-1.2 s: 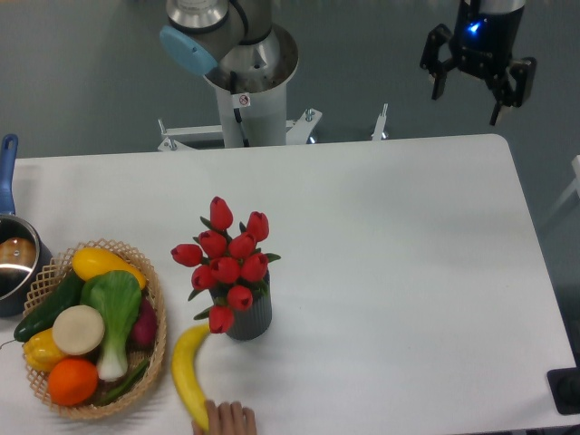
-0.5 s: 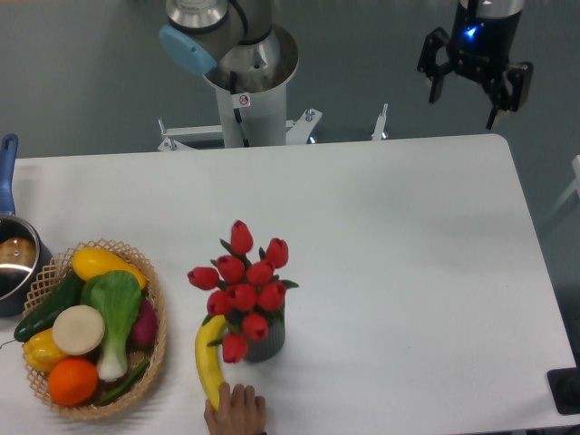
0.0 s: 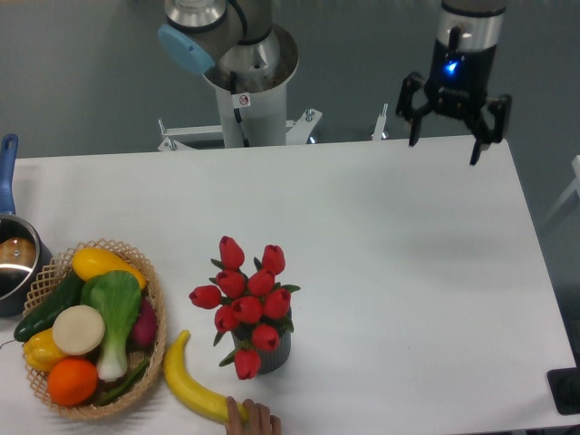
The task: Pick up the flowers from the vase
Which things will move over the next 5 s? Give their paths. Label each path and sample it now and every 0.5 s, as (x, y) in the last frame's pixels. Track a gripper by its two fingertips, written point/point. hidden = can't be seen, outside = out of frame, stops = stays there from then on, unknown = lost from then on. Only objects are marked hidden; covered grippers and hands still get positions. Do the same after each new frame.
red tulip bouquet: (247, 306) (251, 307) (251, 307) (251, 307) (251, 308) (251, 308) (250, 307) (249, 306) (251, 302) (250, 284) (249, 257)
gripper: (473, 159)/(416, 144) (401, 217)/(349, 191) (324, 279)/(281, 243) (289, 300)/(250, 259) (281, 314)/(244, 272) (284, 325)/(246, 282) (276, 332)/(240, 288) (268, 327)/(245, 300) (269, 321)/(248, 298) (268, 306)/(244, 283) (268, 282)/(239, 257)

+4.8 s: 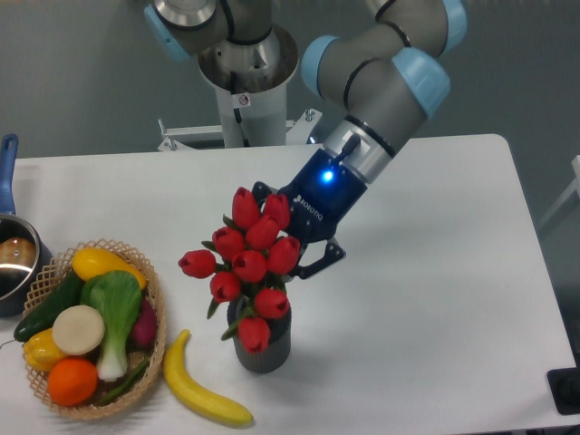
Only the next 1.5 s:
red tulip bouquet: (246, 266) (255, 237) (276, 204) (429, 172)
gripper: (264, 289)/(237, 264) (278, 273)/(246, 247) (295, 248)/(258, 222) (435, 207)/(392, 190)

